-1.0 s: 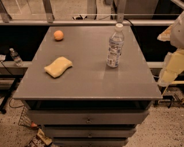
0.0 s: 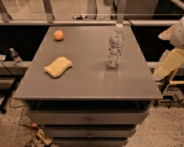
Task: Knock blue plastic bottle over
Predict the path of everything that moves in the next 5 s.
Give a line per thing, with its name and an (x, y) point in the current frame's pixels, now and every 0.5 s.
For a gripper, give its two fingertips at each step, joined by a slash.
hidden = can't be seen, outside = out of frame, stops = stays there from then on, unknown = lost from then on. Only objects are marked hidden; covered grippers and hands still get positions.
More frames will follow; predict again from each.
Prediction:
clear plastic water bottle with blue label: (115, 47) (115, 47) (115, 47) (115, 47) (115, 47) (115, 47) (115, 47) (115, 46) (116, 45) (117, 46) (120, 48)
robot gripper with yellow fingers: (155, 78)/(160, 36) (147, 70)/(157, 35) (140, 64)/(154, 34) (132, 58)/(147, 33) (124, 56)/(137, 33) (118, 53)/(129, 33) (115, 51)/(124, 35) (112, 49)/(119, 36) (112, 47)/(118, 36) (112, 49)/(117, 38) (114, 52)/(117, 40)

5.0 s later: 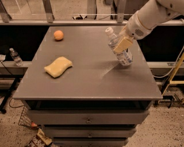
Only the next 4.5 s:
clear plastic water bottle with blue label: (120, 48) (121, 51) (122, 54) (122, 56) (122, 58) (120, 59) (120, 59) (119, 59) stops
robot gripper with yellow fingers: (114, 52)/(117, 40) (115, 55)/(117, 43) (114, 58)/(116, 46) (114, 61)/(116, 48) (114, 63)/(116, 50) (113, 66)/(115, 53) (113, 66)/(115, 53) (113, 67)/(115, 51) (114, 70)/(115, 48) (118, 69)/(120, 42)

